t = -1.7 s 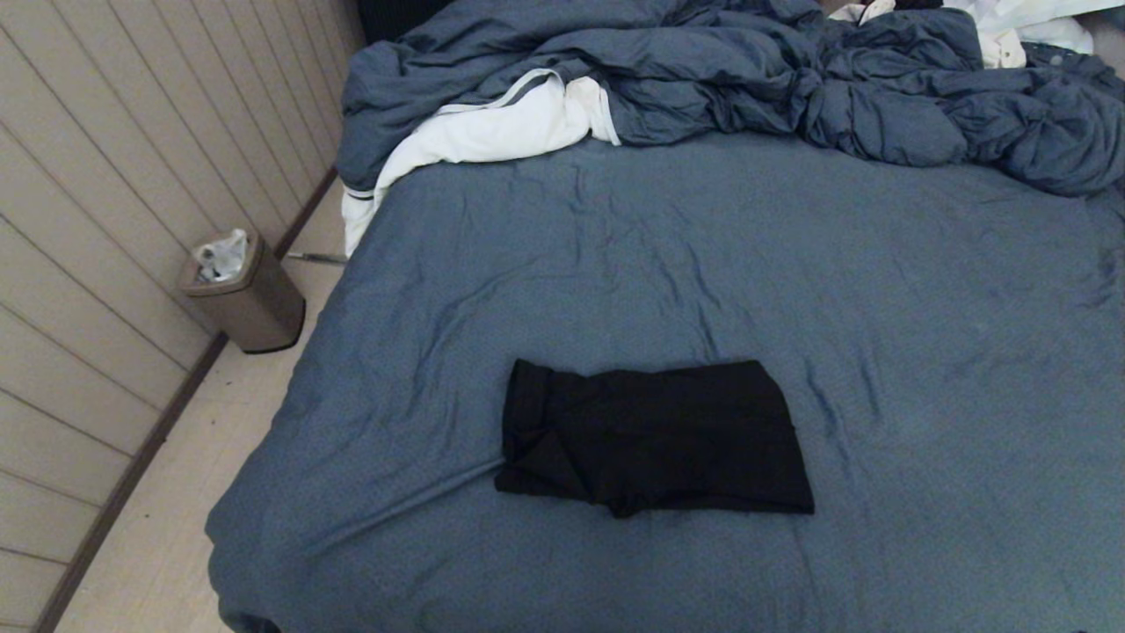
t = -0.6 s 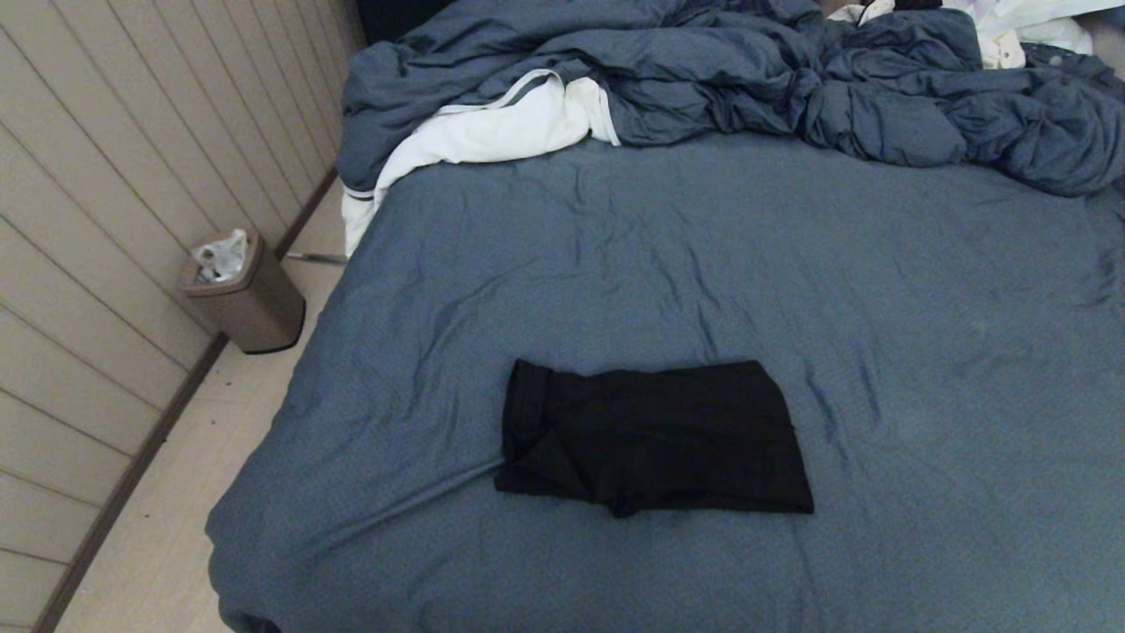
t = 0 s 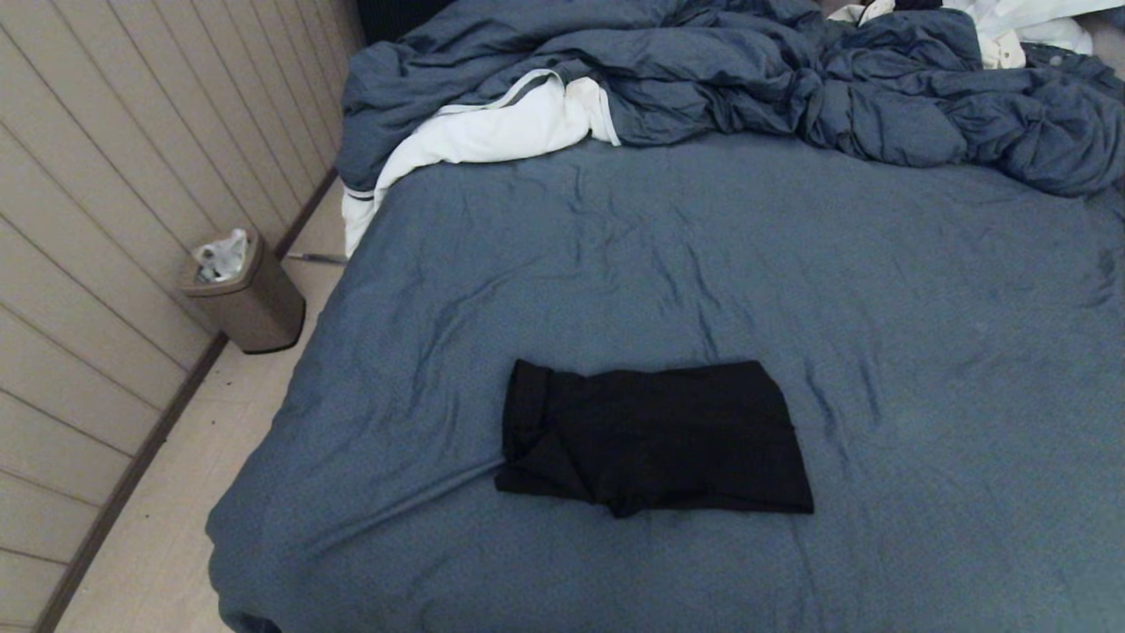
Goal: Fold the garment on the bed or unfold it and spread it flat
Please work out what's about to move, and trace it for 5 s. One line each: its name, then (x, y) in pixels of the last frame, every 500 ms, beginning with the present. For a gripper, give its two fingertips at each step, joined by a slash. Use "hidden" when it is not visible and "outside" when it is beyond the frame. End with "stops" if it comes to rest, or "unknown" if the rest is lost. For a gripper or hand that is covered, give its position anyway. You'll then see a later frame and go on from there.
robot's right gripper: outside outside outside outside outside outside outside (1010, 239)/(1013, 240) (691, 325)/(693, 324) (592, 420)/(594, 419) (524, 454)/(571, 422)

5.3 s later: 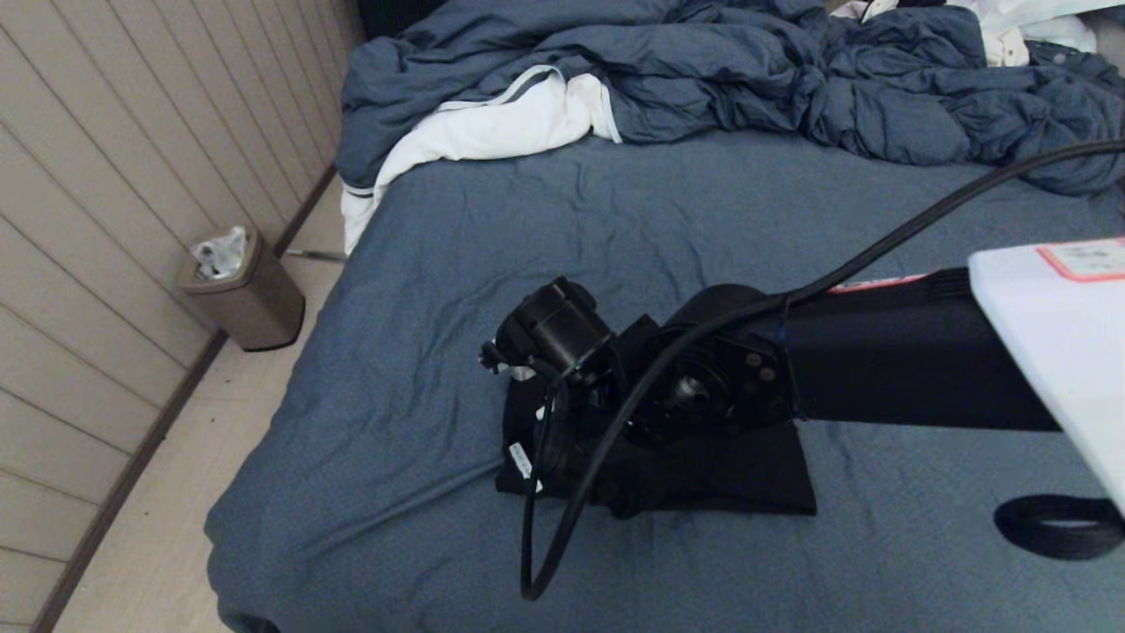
black garment: (654, 438) (654, 438) (654, 438) (654, 438) (654, 438) (654, 438) (669, 431) (698, 419) (727, 406) (761, 407) (800, 416)
robot's right gripper: (513, 471)/(574, 429) (507, 473)/(578, 425) (503, 476)/(578, 425) (500, 476)/(575, 424) (499, 475)/(575, 422) (516, 464)/(560, 433) (541, 438)/(544, 436) (617, 333)/(619, 332) (857, 261)/(860, 261) (1037, 299)/(1040, 299) outside

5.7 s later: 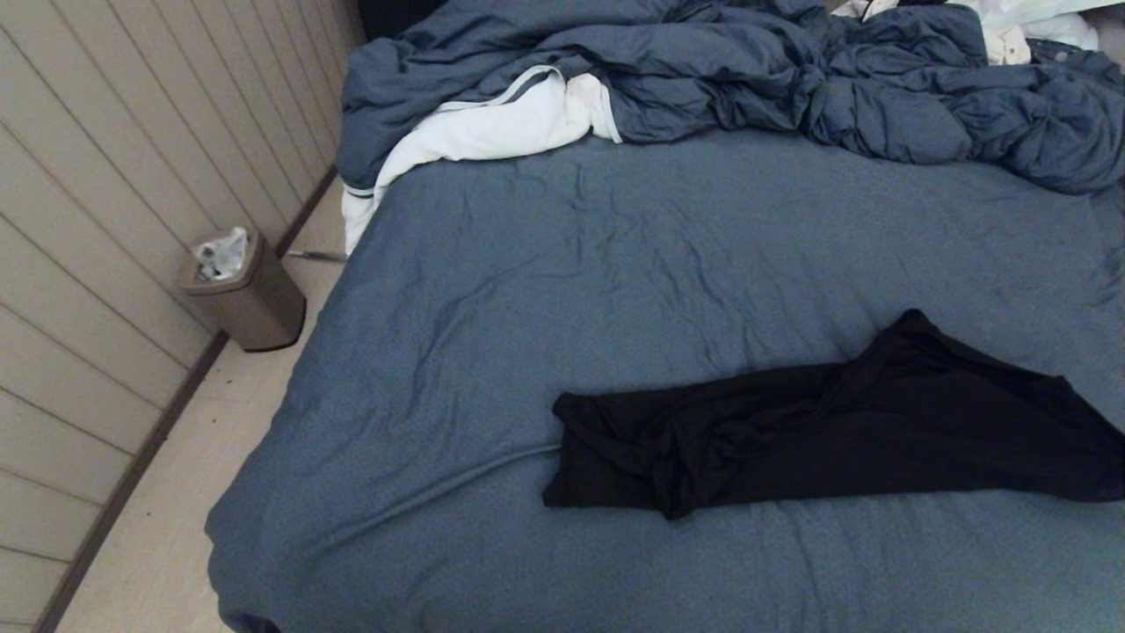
robot's left gripper: outside outside outside outside outside outside (78, 473)/(80, 472) (384, 435)/(406, 428) (538, 450)/(606, 441) (560, 466)/(633, 458) (566, 461)/(633, 454)
robot's right gripper: outside outside outside (1025, 346)/(1082, 371) (958, 334)/(1016, 357) (958, 328)/(1003, 341) (924, 259)/(926, 259) (911, 245)/(913, 245) stops

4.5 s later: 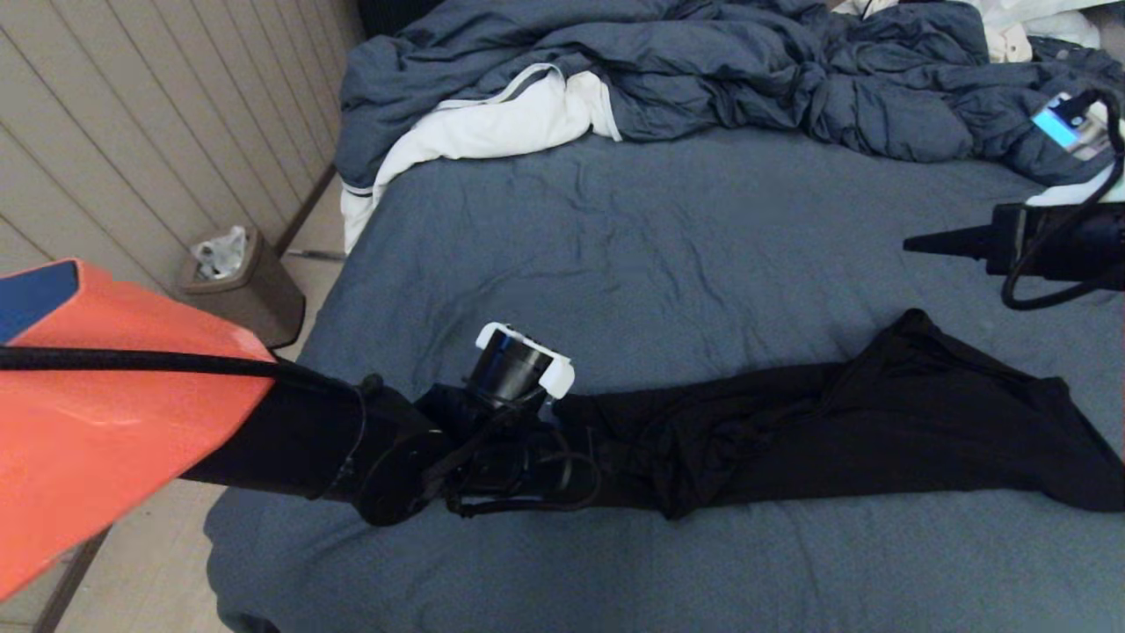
black garment: (851, 429) (851, 429) (851, 429) (838, 434) (748, 450) (698, 459) (689, 461) stops
robot's left gripper: (560, 465)/(633, 458) (562, 462)/(634, 454) (605, 463)/(616, 462) (588, 468)/(591, 467) (464, 484)/(467, 483) (393, 476)/(395, 475) (366, 478)/(406, 462) (302, 440)/(361, 409) (298, 376)/(364, 337) (393, 366)/(428, 353) (454, 435)/(456, 435)
robot's right gripper: (914, 242)/(916, 242) (911, 245)/(913, 245) (910, 246)/(912, 246) (907, 252)/(909, 252) (904, 255)/(906, 255) stops

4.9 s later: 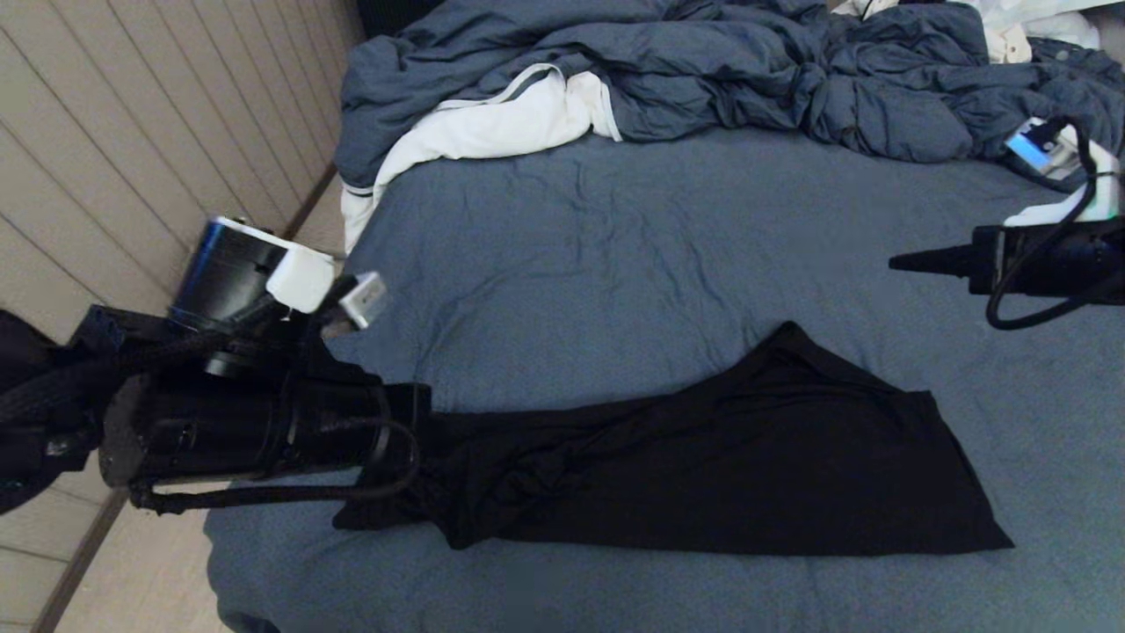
black garment: (689, 461) (689, 461) (689, 461) (689, 461) (687, 460) (683, 458) (669, 451) (655, 439) (648, 431) stops
robot's left gripper: (448, 422)/(450, 422) (484, 453)/(486, 454) (472, 437)/(523, 447) (461, 443)/(534, 461) (470, 455)/(530, 470) (493, 425)/(495, 426) (477, 338)/(480, 339) (478, 307)/(480, 307) (468, 295)/(470, 296) (445, 295)/(480, 300) (402, 277)/(464, 284)
robot's right gripper: (901, 260)/(902, 260) (892, 266)/(893, 266) (888, 269)/(890, 269) (886, 271)/(888, 271) (886, 270)/(888, 270) (885, 271)/(887, 271) (886, 271)/(887, 271) (881, 273)/(883, 273) stops

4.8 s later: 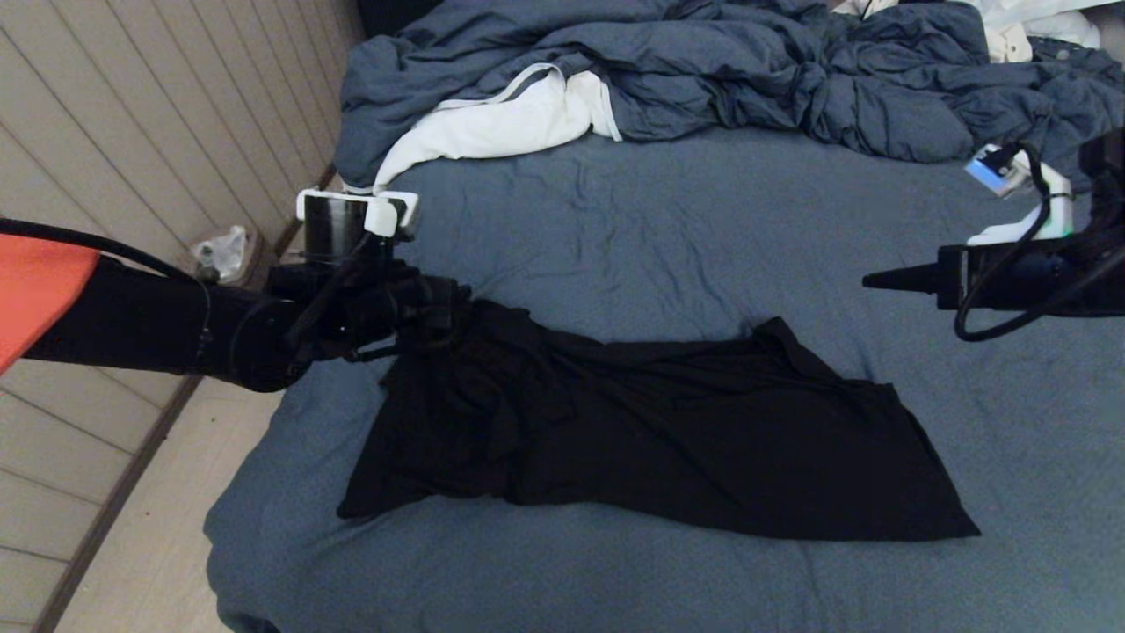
robot's left gripper: (420, 279)/(474, 286) (397, 328)/(467, 339) (387, 348)/(470, 362) (422, 366)/(466, 375) (499, 421)/(501, 422) (492, 421)/(535, 435) (484, 411)/(551, 428) (483, 410)/(537, 422) (509, 385)/(511, 385) (495, 282)/(497, 283) (469, 214)/(471, 214)

